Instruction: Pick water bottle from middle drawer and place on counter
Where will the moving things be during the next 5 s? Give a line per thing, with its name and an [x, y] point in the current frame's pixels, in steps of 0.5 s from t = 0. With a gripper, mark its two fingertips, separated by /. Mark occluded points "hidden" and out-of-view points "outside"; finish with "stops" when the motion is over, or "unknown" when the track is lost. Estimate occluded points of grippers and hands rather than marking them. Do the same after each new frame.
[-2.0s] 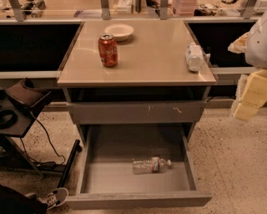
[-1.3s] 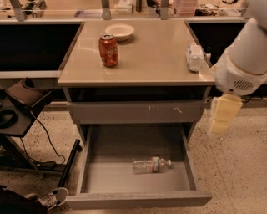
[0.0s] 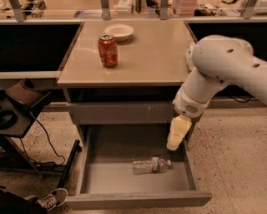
robot gripper with yellow fingers: [171, 148]/[170, 107] [161, 148]/[163, 111] [149, 150]/[154, 117] [131, 159]/[137, 129] [123, 157]/[130, 130] [127, 158]/[134, 132] [132, 160]/[138, 135] [134, 162]/[140, 138] [137, 166]/[141, 142] [140, 169]/[143, 145] [140, 169]/[143, 145]

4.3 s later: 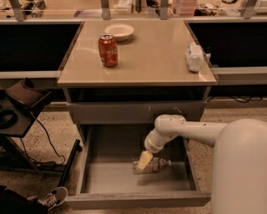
clear water bottle with red label: [151, 166] [151, 166] [151, 166] [151, 166] [151, 165] [151, 165] [151, 169] [160, 152] [169, 134] [175, 121] [179, 123]
robot gripper with yellow fingers: [140, 169]/[143, 145] [140, 169]/[143, 145] [140, 172]/[143, 149] [140, 177]/[144, 153] [140, 175]/[143, 157] [140, 172]/[142, 160] [141, 173]/[143, 162] [148, 157]/[151, 145] [156, 139]/[160, 126] [161, 127]/[165, 114] [166, 130]/[169, 115]

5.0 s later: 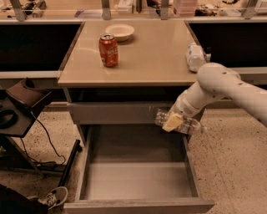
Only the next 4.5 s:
clear water bottle with red label: [179, 123] [193, 111] [191, 97] [182, 81] [170, 70] [168, 53] [165, 48] [161, 50] [160, 51] [158, 53]
robot gripper with yellow fingers: [166, 130]/[169, 115] [177, 118]/[180, 103] [175, 105]/[178, 89] [168, 90]/[171, 74] [158, 78]/[161, 62] [155, 60]/[158, 45] [151, 54]/[155, 40] [148, 54]/[152, 40] [147, 56]/[151, 43] [146, 57]/[150, 45]

